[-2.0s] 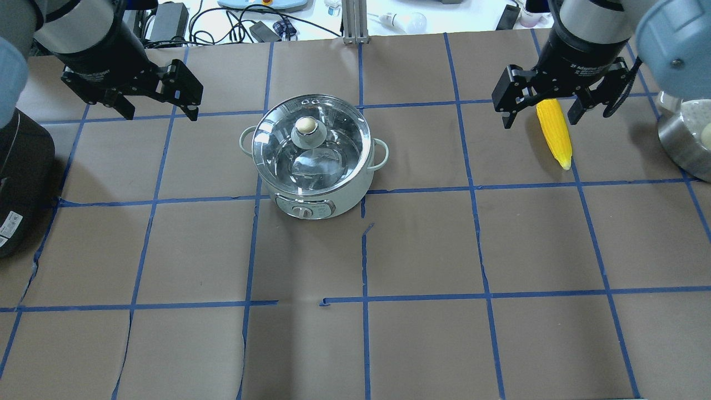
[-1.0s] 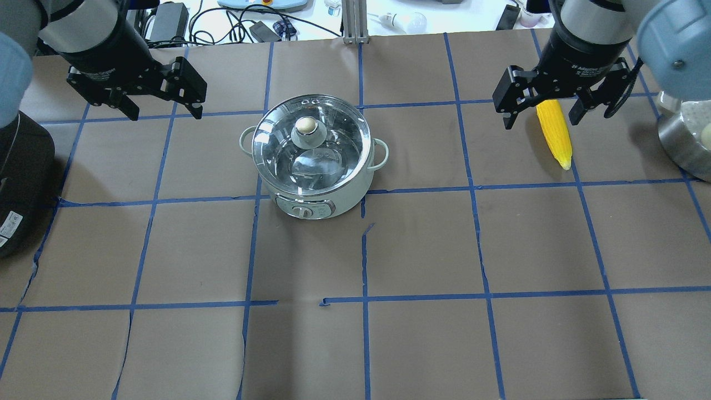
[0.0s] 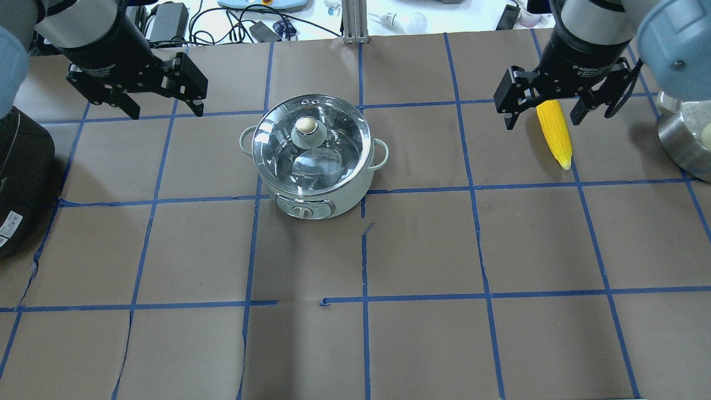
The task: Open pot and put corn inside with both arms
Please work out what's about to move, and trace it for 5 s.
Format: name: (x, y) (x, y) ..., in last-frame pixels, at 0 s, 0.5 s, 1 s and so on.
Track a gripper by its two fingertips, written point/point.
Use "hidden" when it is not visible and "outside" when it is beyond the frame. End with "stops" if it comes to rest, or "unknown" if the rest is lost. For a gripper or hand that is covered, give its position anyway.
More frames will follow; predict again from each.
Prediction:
glass pot lid: (311, 142) (311, 142) (311, 142) (311, 142) (311, 142) (311, 142) (304, 138) (270, 120) (212, 123) (151, 154) (145, 182)
robot's left gripper: (141, 115)/(200, 112) (145, 110)/(203, 107) (209, 101)/(261, 98) (269, 114)/(314, 109) (286, 125)/(324, 120) (291, 128)/(323, 124) (296, 126)/(319, 123) (277, 103)/(302, 99) (187, 95)/(212, 92) (129, 137)/(151, 135) (135, 171)/(155, 171)
robot's right gripper: (510, 125)/(571, 120) (511, 125)/(572, 121) (511, 125)/(572, 121) (511, 126)/(571, 122) (512, 126)/(572, 122) (531, 120)/(592, 115) (582, 114)/(643, 110) (570, 109)/(622, 108) (547, 120)/(592, 119) (538, 120)/(579, 118) (537, 124)/(575, 122)

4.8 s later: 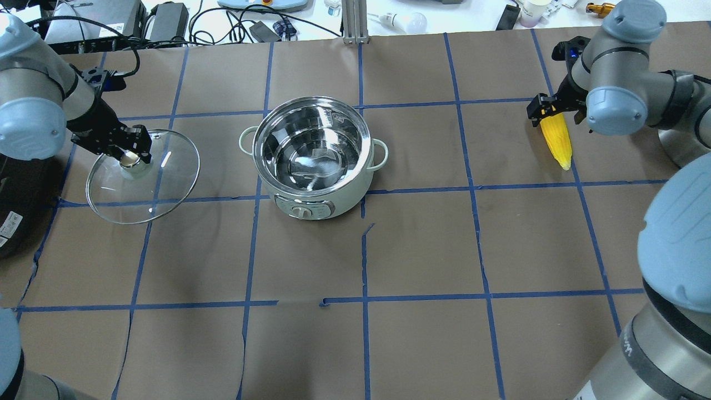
glass pot lid: (143, 176) (146, 189) (144, 193) (146, 194) stops
yellow corn cob: (554, 132) (554, 132) (556, 129) (541, 100) (468, 81) (369, 96) (330, 128) (322, 150) stops
robot's left gripper: (128, 159)/(149, 158) (134, 176)/(154, 176) (130, 180)/(150, 180) (131, 180)/(151, 180) (134, 181)/(153, 181) (131, 181)/(155, 181) (116, 167)/(154, 168) (95, 139)/(138, 141) (102, 124)/(153, 123) (155, 120)/(212, 119) (154, 115)/(215, 113)
robot's right gripper: (537, 122)/(576, 119) (537, 127)/(574, 125) (541, 129)/(566, 128) (547, 99)/(562, 98) (458, 69)/(474, 70) (353, 88)/(370, 88) (318, 120)/(334, 118) (310, 135)/(340, 132) (338, 100)/(382, 98) (425, 80)/(477, 82) (496, 96)/(556, 94)

